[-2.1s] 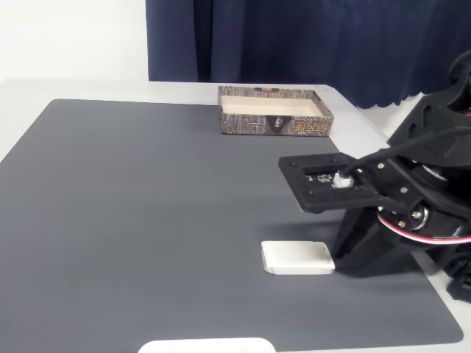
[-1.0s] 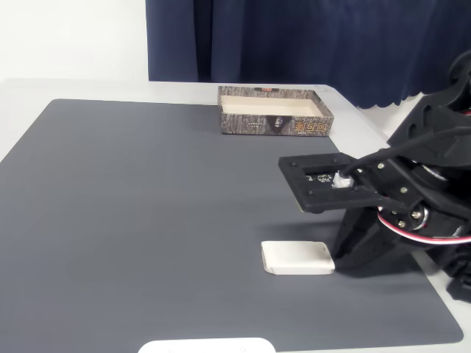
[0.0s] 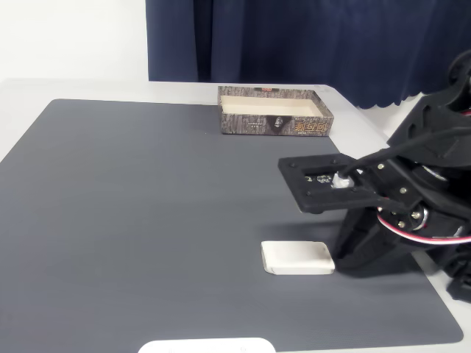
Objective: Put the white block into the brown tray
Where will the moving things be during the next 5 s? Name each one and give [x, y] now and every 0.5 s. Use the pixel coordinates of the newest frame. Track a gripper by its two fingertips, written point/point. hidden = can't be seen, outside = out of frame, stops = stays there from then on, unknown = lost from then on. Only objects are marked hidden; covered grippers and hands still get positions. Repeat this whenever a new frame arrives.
gripper: [352, 267]/[352, 267] [356, 248]/[356, 248] [328, 249]/[328, 249] [311, 244]/[311, 244] [299, 236]/[312, 256] [299, 232]/[317, 263] [294, 229]/[315, 266] [296, 236]/[316, 274] [292, 242]/[311, 280] [289, 244]/[308, 281] [290, 247]/[307, 279]

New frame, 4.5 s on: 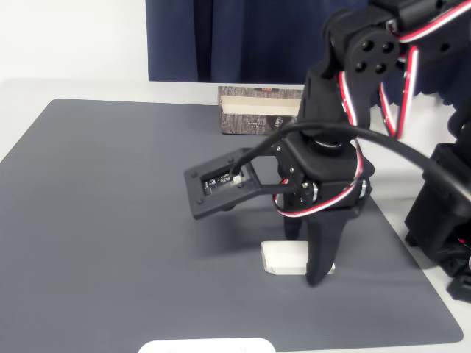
white block: [297, 257] [297, 257] [298, 256] [300, 254] [291, 218] [279, 145] [282, 85] [275, 82] [278, 89] [280, 94] [270, 104]
gripper: [289, 244]/[308, 281] [290, 247]/[307, 279] [291, 249]/[305, 274] [295, 248]/[306, 268] [295, 224]/[303, 241] [285, 151]/[287, 162] [288, 83]/[284, 91] [277, 86]/[274, 93] [280, 79]/[280, 87] [278, 89]/[281, 96] [270, 101]/[274, 108]

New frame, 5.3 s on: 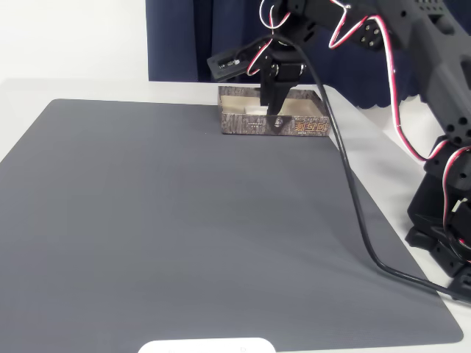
gripper: [265, 110]/[269, 117] [263, 110]/[268, 120] [262, 104]/[268, 119] [260, 87]/[262, 93] [253, 99]/[253, 99] [267, 200]/[267, 200] [307, 242]/[307, 242] [318, 264]/[318, 264] [334, 268]/[334, 268] [348, 268]/[348, 268] [348, 268]/[348, 268]

